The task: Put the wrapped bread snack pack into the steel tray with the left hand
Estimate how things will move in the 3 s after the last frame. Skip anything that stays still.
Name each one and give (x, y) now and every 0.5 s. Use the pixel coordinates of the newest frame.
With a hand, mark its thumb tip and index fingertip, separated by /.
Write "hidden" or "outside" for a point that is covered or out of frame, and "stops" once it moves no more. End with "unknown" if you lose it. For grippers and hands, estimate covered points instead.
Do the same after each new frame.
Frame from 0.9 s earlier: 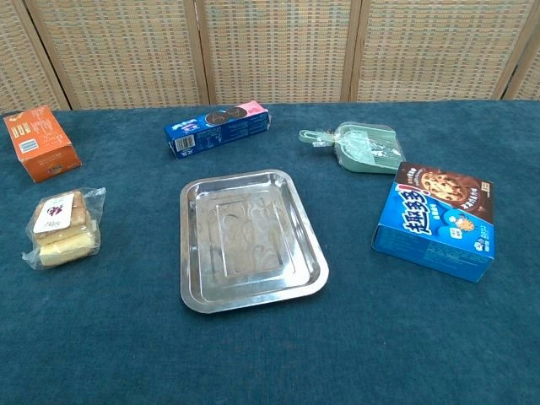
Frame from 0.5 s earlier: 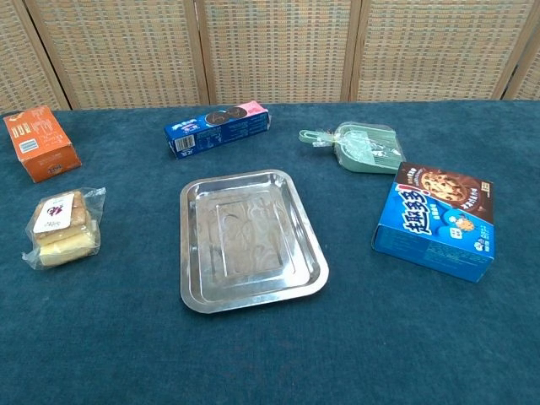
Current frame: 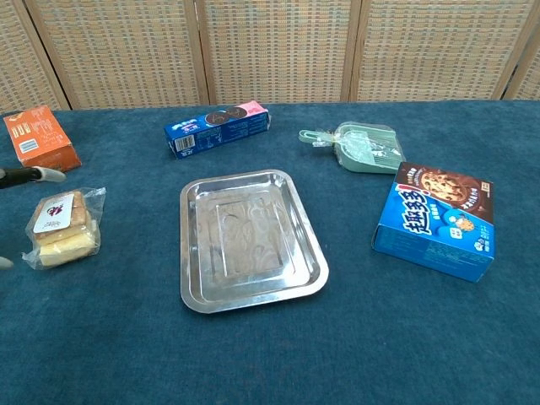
wrapped bread snack pack: (65, 228) (68, 219) (150, 198) (217, 201) (243, 224) stops
left robot hand: (10, 264)/(63, 178) (61, 242)/(87, 190) (141, 218)/(167, 168) (205, 216)/(234, 154) (206, 207)/(238, 123) (171, 168)/(202, 77) outside

